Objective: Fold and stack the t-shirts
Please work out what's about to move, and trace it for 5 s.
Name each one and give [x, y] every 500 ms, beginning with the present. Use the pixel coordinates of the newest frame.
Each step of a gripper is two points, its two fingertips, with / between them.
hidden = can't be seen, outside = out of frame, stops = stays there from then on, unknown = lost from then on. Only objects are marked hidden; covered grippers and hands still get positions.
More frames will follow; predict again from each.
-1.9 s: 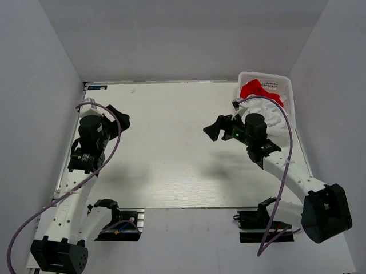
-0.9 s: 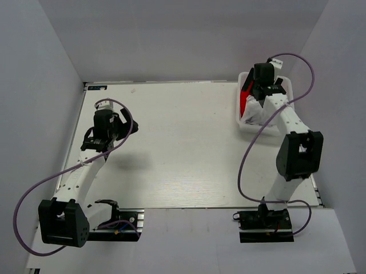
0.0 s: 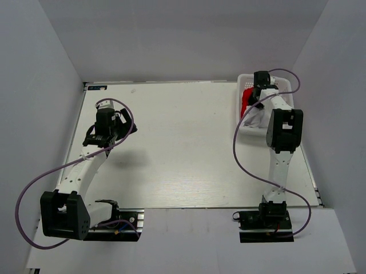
white t-shirt: [264, 112] [269, 103] [273, 92] [277, 98] [268, 111] [269, 109] [283, 84] [275, 59] [192, 100] [194, 129] [194, 129]
red t-shirt: [259, 103] [267, 75] [269, 57] [266, 85] [258, 104] [258, 106] [258, 107] stops
robot's left gripper: [118, 132]/[134, 125] [118, 131]/[135, 124] [118, 128]/[134, 121] [118, 129]/[135, 122] [118, 130]/[135, 123] [120, 132]/[136, 124] [121, 131]/[137, 124] [120, 129]/[137, 122] [119, 132]/[134, 122] [126, 137]/[141, 127] [145, 122]/[159, 116]
robot's right gripper: [253, 106]/[255, 106] [276, 70]/[278, 71] [288, 39]/[290, 40] [285, 58]/[290, 59] [266, 93]/[284, 98] [274, 107]/[275, 107] [302, 58]/[302, 58] [282, 11]/[282, 11] [212, 77]/[213, 77] [216, 118]/[231, 118] [203, 141]/[219, 138]

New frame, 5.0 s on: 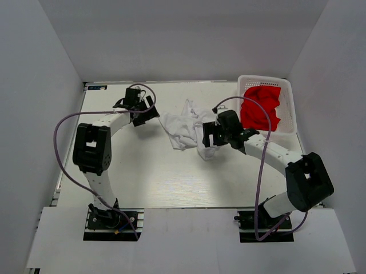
white t-shirt: [194, 129] [194, 129] [191, 128] [180, 124] [178, 120] [174, 123] [173, 144] [174, 155] stops
robot's left gripper: [145, 122]/[159, 116] [162, 122]/[162, 122] [159, 125]/[159, 125] [149, 96]/[149, 96] [102, 81]/[102, 81] [60, 77]/[60, 77] [104, 83]/[104, 83] [117, 122]/[117, 122] [106, 113]/[122, 104] [137, 117]/[154, 113] [130, 140]/[145, 133]
robot's right gripper: [203, 141]/[219, 138] [200, 152]/[214, 147] [204, 147]/[204, 147] [229, 115]/[229, 115] [264, 98]/[264, 98] [281, 75]/[281, 75] [234, 82]/[234, 82] [221, 112]/[224, 112] [212, 104]/[230, 103] [194, 159]/[209, 154] [191, 162]/[207, 159]

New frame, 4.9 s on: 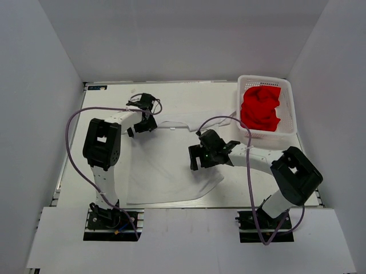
white t-shirt: [173, 155] [176, 150] [179, 144] [179, 145] [179, 146] [176, 147] [172, 147] [171, 146] [171, 144] [171, 141] [170, 138]
robot's left gripper: [133, 136]/[149, 131] [128, 161]/[142, 150] [137, 174]/[155, 167] [150, 128]/[167, 124] [154, 125]/[159, 125] [135, 128]/[135, 128] [108, 127]/[113, 126] [99, 128]/[115, 121] [125, 115]/[140, 109] [126, 117]/[140, 111] [125, 106]/[139, 100]
robot's right gripper: [192, 168]/[207, 164] [196, 130]/[211, 130] [187, 116]/[200, 112] [200, 132]/[214, 129] [201, 140]/[216, 139] [206, 140]/[222, 139] [209, 136]/[224, 137] [205, 134]/[221, 132] [197, 114]/[212, 115] [203, 104]/[217, 108] [207, 99]/[222, 102]

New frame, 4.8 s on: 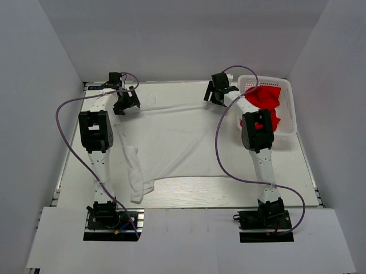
white t-shirt: [170, 140] [170, 136] [170, 133] [170, 132] [167, 134] [165, 138] stops
robot's left gripper: [124, 114]/[138, 107] [125, 102]/[139, 96] [124, 127]/[141, 122] [121, 146]/[130, 144] [108, 151]/[108, 151] [97, 155]/[110, 142] [121, 130]/[134, 119] [128, 140]/[143, 132] [102, 149]/[115, 138] [95, 144]/[106, 130] [108, 124]/[119, 111]
robot's right gripper: [208, 100]/[222, 104] [202, 97]/[217, 98] [192, 130]/[208, 129] [199, 144]/[215, 145] [202, 141]/[218, 143] [206, 140]/[222, 142] [205, 137]/[221, 138] [202, 135]/[218, 137] [206, 131]/[222, 134] [209, 134]/[225, 136] [205, 122]/[221, 123]

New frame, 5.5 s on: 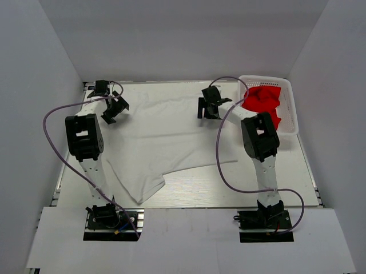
white t-shirt: [164, 135] [164, 122] [164, 122] [164, 122] [164, 122] [164, 122] [164, 122] [164, 122] [164, 122] [165, 122] [167, 124]
robot's left gripper: [116, 121]/[127, 110] [118, 99]/[130, 91] [119, 90]/[133, 83] [130, 164]/[144, 155] [129, 185]/[138, 176] [130, 182]/[136, 177] [126, 178]/[135, 169] [133, 178]/[133, 178] [132, 178]/[132, 178] [131, 180]/[131, 180] [134, 171]/[134, 171]
robot's right gripper: [203, 117]/[218, 118] [203, 108]/[218, 107] [206, 102]/[223, 101] [213, 124]/[230, 126] [214, 126]/[231, 129] [217, 131]/[234, 134] [219, 137]/[237, 139] [221, 141]/[238, 143] [226, 144]/[242, 148] [231, 147]/[231, 147] [229, 153]/[229, 153]

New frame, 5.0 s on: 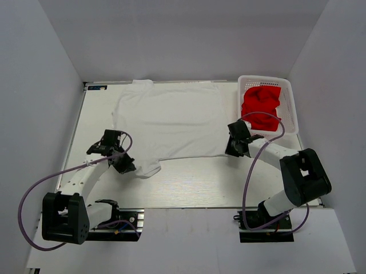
white t-shirt: [167, 124] [168, 121] [168, 114] [168, 112] [168, 110] [167, 110] [166, 116] [163, 138] [162, 144] stops
robot's left gripper: [135, 169]/[135, 169] [135, 133]/[135, 133] [130, 113]/[130, 113] [128, 108]/[128, 108] [124, 102]/[127, 101] [116, 112]/[130, 103] [117, 133]/[130, 123] [112, 167]/[126, 154] [107, 145]/[119, 131] [109, 111]/[122, 101] [115, 112]/[122, 106]
robot's right gripper: [228, 152]/[228, 152] [223, 131]/[223, 131] [223, 122]/[223, 122] [226, 118]/[226, 118] [224, 115]/[225, 116] [209, 115]/[224, 117] [204, 124]/[219, 126] [205, 145]/[221, 146] [203, 139]/[220, 139] [204, 112]/[220, 114] [203, 104]/[218, 104]

